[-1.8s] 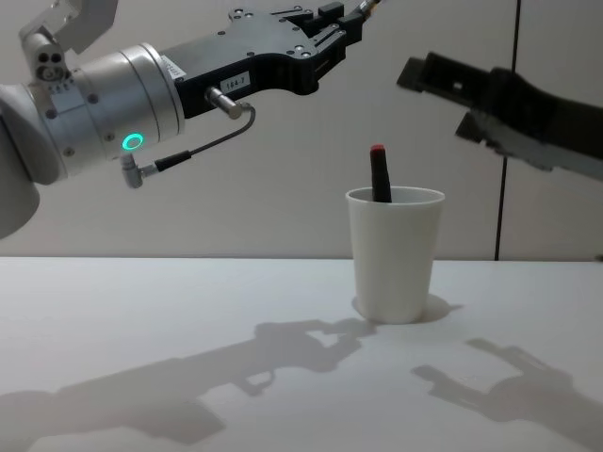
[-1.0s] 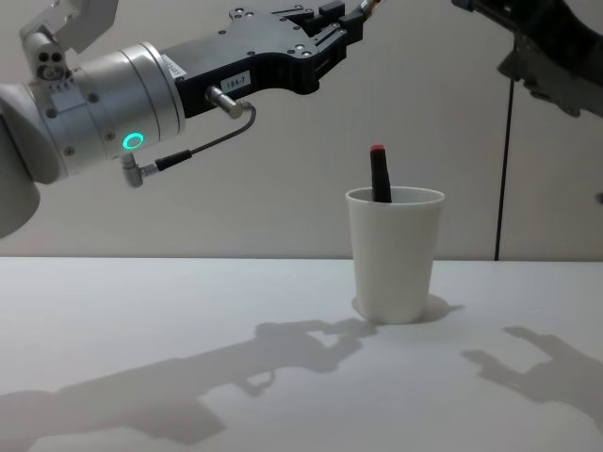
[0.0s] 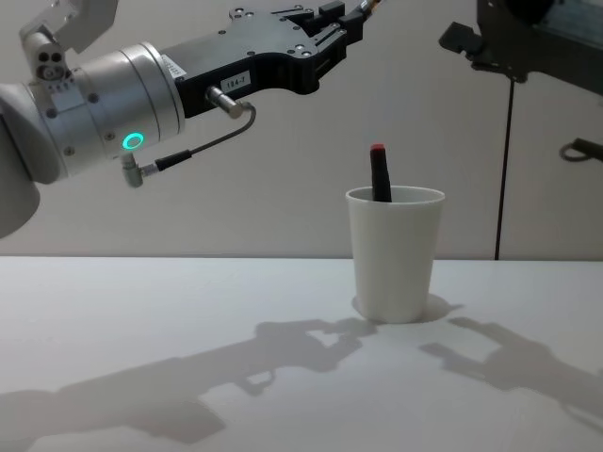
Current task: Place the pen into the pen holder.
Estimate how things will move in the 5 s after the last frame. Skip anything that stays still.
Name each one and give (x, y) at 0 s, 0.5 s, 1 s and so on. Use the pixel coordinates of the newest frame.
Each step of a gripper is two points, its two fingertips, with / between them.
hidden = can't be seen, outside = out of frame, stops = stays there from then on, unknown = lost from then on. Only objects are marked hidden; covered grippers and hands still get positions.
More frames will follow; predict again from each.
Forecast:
black pen with silver trim: (375, 1) (375, 1) (375, 1) (375, 1) (375, 1) (376, 1) (380, 1) (380, 1) (384, 1) (384, 1) (400, 0)
left gripper: (338, 9)/(357, 21) (338, 9)/(357, 21) (338, 9)/(357, 21) (338, 9)/(357, 21) (338, 9)/(357, 21) (339, 10)/(357, 21) (339, 10)/(358, 22) (339, 10)/(358, 22) (335, 7)/(363, 23) (322, 2)/(377, 31) (315, 0)/(383, 35)
right gripper: (416, 0)/(449, 36) (398, 0)/(427, 34) (382, 0)/(408, 31) (374, 0)/(396, 28) (372, 0)/(388, 21) (375, 0)/(382, 10) (378, 0)/(383, 1) (378, 0)/(383, 1) (379, 0)/(383, 2) (378, 0)/(383, 1) (393, 0)/(397, 0)

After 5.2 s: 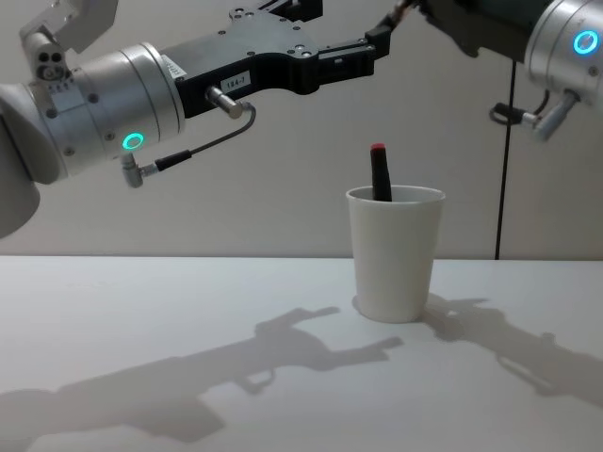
black pen with silver trim: (411, 0) (463, 8) (468, 49) (444, 77) (416, 83) (409, 113) (403, 142) (407, 189) (418, 233) stops
left gripper: (315, 0)/(383, 36) (315, 0)/(383, 36) (302, 0)/(372, 33) (251, 0)/(323, 30) (188, 0)/(265, 23) (173, 0)/(251, 20) (158, 0)/(236, 17) (148, 0)/(228, 15) (147, 0)/(227, 15) (147, 0)/(228, 19) (147, 0)/(229, 28)
right gripper: (402, 0)/(407, 0) (455, 0)/(458, 1) (461, 27)/(454, 31) (434, 56)/(428, 59) (405, 65)/(398, 66) (395, 81)/(398, 84) (386, 98)/(398, 102) (373, 107)/(403, 116) (366, 95)/(415, 110) (395, 57)/(447, 70) (458, 10)/(513, 12)

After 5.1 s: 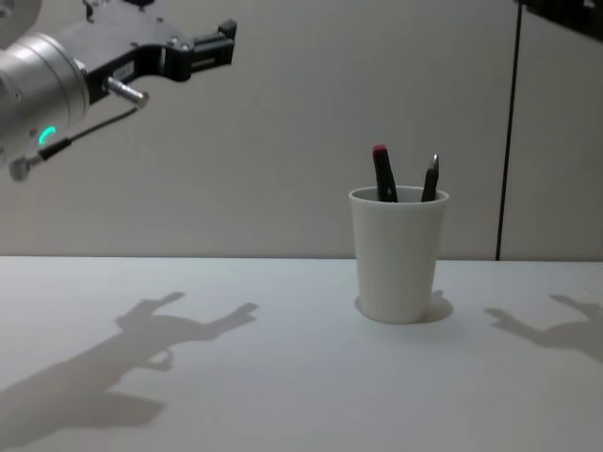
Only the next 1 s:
left gripper: (147, 0)/(229, 30) (166, 99)/(249, 134) (179, 168)/(263, 199)
right gripper: (470, 0)/(526, 0) (493, 61)/(551, 81) (506, 148)/(582, 151)

